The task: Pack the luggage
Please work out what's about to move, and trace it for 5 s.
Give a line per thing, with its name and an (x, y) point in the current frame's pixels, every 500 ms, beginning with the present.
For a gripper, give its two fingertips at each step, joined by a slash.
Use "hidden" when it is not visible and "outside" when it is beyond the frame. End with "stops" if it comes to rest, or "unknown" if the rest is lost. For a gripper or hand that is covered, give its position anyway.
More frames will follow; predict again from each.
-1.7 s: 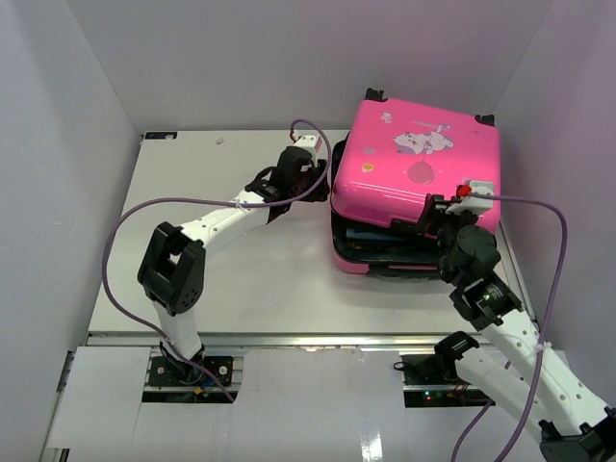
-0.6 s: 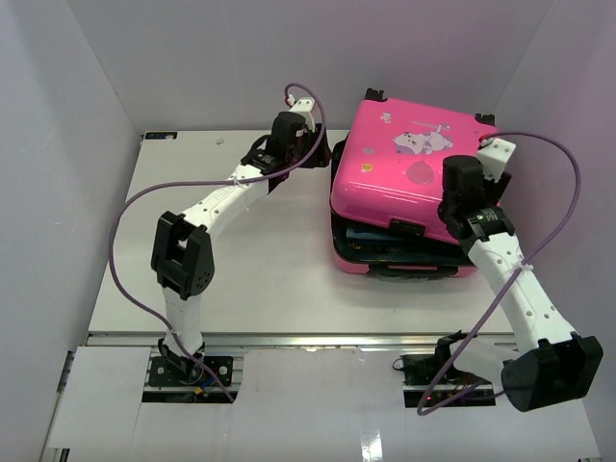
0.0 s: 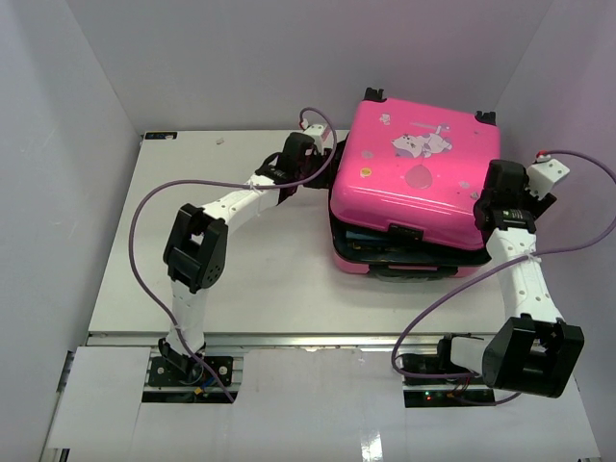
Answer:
pink hard-shell suitcase: (414, 189) (416, 190) (417, 192) (417, 194) (417, 194) (414, 195) (393, 195) (368, 194) (368, 194) (369, 195) (357, 196)
robot's left gripper: (326, 178)/(338, 180) (323, 187)/(335, 190) (336, 207)/(348, 211) (341, 197)/(359, 203) (319, 195)/(336, 197) (333, 206)/(343, 207) (308, 193)/(308, 193) (248, 178)/(271, 171) (239, 202)/(259, 191) (267, 242)/(284, 231) (265, 226)/(266, 226)
robot's right gripper: (511, 203)/(529, 217) (510, 197)/(527, 213) (510, 195)/(528, 210) (505, 191)/(524, 206) (502, 191)/(521, 205) (501, 190)/(520, 205) (478, 192)/(497, 204) (453, 217)/(471, 227) (452, 220)/(471, 230) stops

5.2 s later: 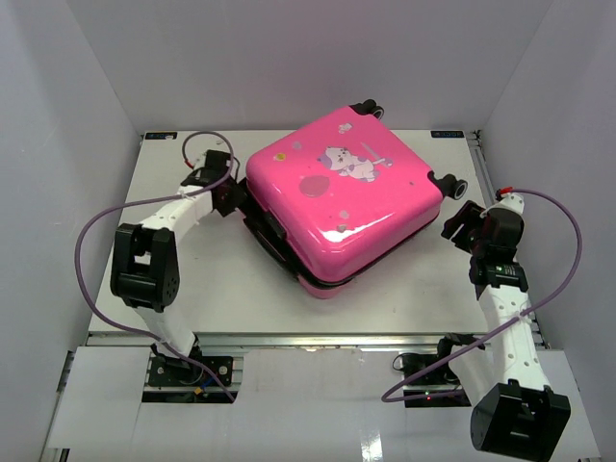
pink hard-shell suitcase: (341, 197) (325, 197) (322, 196) (322, 196) (321, 195) (321, 195) (321, 195) (321, 195) (321, 195) (321, 194) (318, 190)
robot's left gripper: (232, 208)/(241, 201) (216, 197)/(237, 183) (223, 215)/(244, 203) (224, 214)/(244, 202) (213, 221)/(233, 206) (232, 227)/(249, 214) (232, 235)/(246, 222) (231, 244)/(247, 232) (243, 249)/(259, 238) (255, 244)/(255, 244) (234, 210)/(236, 209)
robot's right gripper: (447, 222)/(467, 232) (441, 219)/(456, 227) (435, 194)/(450, 202) (431, 186)/(446, 193) (427, 192)/(441, 199) (425, 194)/(440, 202) (424, 196)/(439, 204) (424, 197)/(439, 205) (424, 198)/(439, 205) (424, 197)/(439, 205) (398, 227)/(410, 229)

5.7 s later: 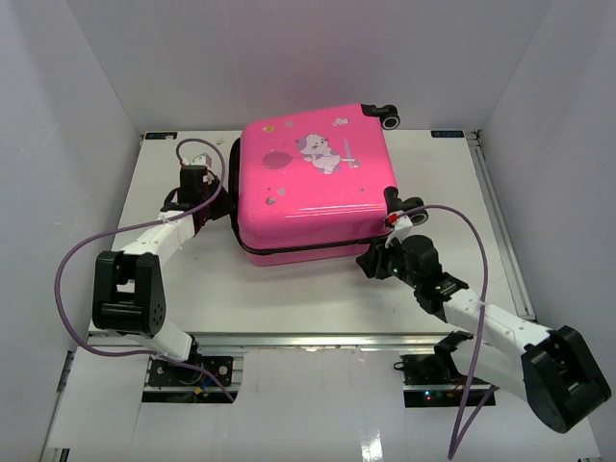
pink hard-shell suitcase: (315, 184) (315, 184) (315, 184) (314, 183) (314, 182) (312, 181) (307, 178) (303, 175) stops
robot's left gripper: (233, 206)/(236, 205) (233, 206)/(235, 205) (233, 206)/(235, 205) (233, 207)/(235, 206) (232, 210)/(235, 209) (229, 210)/(232, 209) (225, 209)/(227, 208) (221, 205)/(223, 204) (220, 204)/(222, 203) (191, 186)/(207, 177) (220, 136)/(244, 135)
robot's right gripper: (356, 259)/(367, 255) (343, 249)/(356, 244) (359, 243)/(359, 243) (391, 235)/(391, 235) (396, 226)/(396, 226) (393, 222)/(393, 222) (387, 221)/(387, 221) (382, 212)/(382, 212) (381, 211)/(381, 211) (394, 197)/(394, 197) (395, 191)/(395, 191)

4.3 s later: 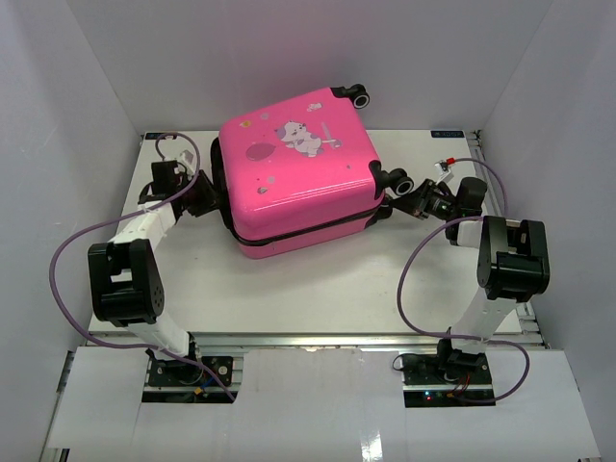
robot's left gripper: (214, 204)/(223, 199) (178, 148)/(199, 141) (319, 123)/(342, 138) (377, 145)/(395, 168) (384, 151)/(399, 175) (395, 174)/(395, 174) (349, 220)/(349, 220) (290, 205)/(290, 205) (243, 184)/(243, 184) (232, 173)/(232, 173) (216, 182)/(216, 182)
robot's right gripper: (391, 201)/(391, 201) (396, 192)/(396, 192) (391, 193)/(391, 193) (388, 195)/(388, 195) (388, 196)/(388, 196) (389, 196)/(389, 196) (380, 209)/(380, 209) (356, 231)/(356, 231) (372, 221)/(372, 221) (378, 210)/(378, 210) (380, 199)/(380, 199)

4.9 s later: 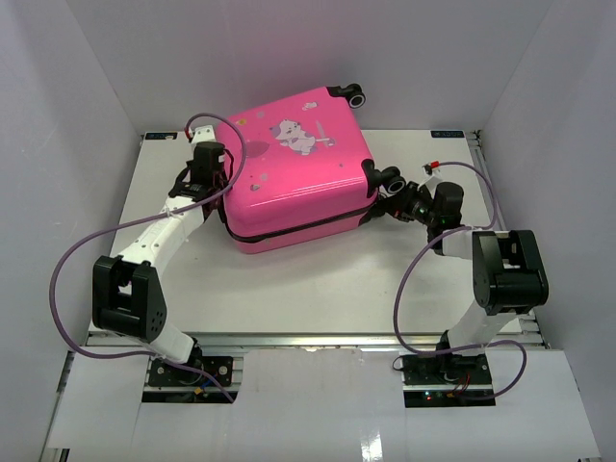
pink hard-shell suitcase: (294, 170) (295, 170) (295, 170) (291, 168) (285, 168) (252, 179) (237, 184) stops
robot's left gripper: (216, 180)/(216, 180) (218, 183)/(218, 183) (213, 187)/(213, 187) (211, 190)/(211, 190) (193, 160)/(193, 160) (267, 174)/(269, 174) (289, 200)/(299, 202) (288, 227)/(302, 226) (274, 225)/(303, 208) (290, 244)/(311, 225) (255, 256)/(277, 234)
robot's right gripper: (379, 201)/(379, 201) (380, 188)/(380, 188) (377, 178)/(377, 178) (372, 166)/(372, 166) (358, 172)/(358, 172) (298, 228)/(298, 228) (283, 243)/(283, 243) stops

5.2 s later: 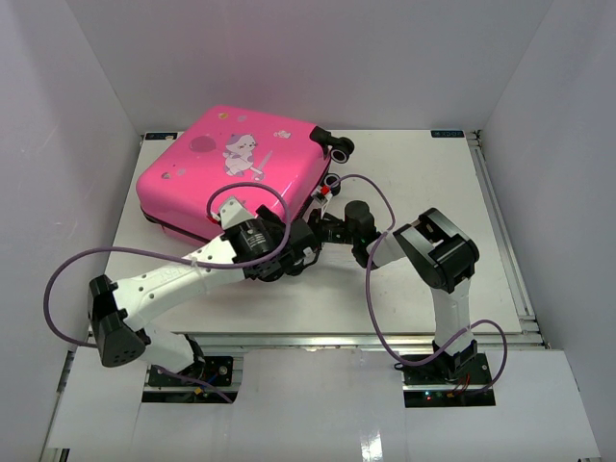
pink hard-shell suitcase: (237, 184) (238, 181) (235, 182) (228, 186) (227, 186) (225, 185) stops
robot's left gripper: (255, 257)/(279, 233) (269, 250)/(283, 235) (257, 258)/(267, 242) (232, 262)/(237, 254) (230, 262)/(235, 255) (226, 260)/(229, 256) (223, 258)/(223, 258) (227, 254)/(227, 254) (219, 264)/(237, 247) (218, 266)/(237, 248) (222, 261)/(234, 249)
robot's right gripper: (285, 243)/(285, 243) (287, 245)/(287, 245) (292, 248)/(292, 248) (308, 227)/(308, 227) (280, 256)/(288, 247) (258, 257)/(267, 244) (252, 258)/(260, 247) (253, 252)/(255, 250) (257, 248)/(257, 248) (266, 241)/(266, 241) (268, 240)/(268, 240)

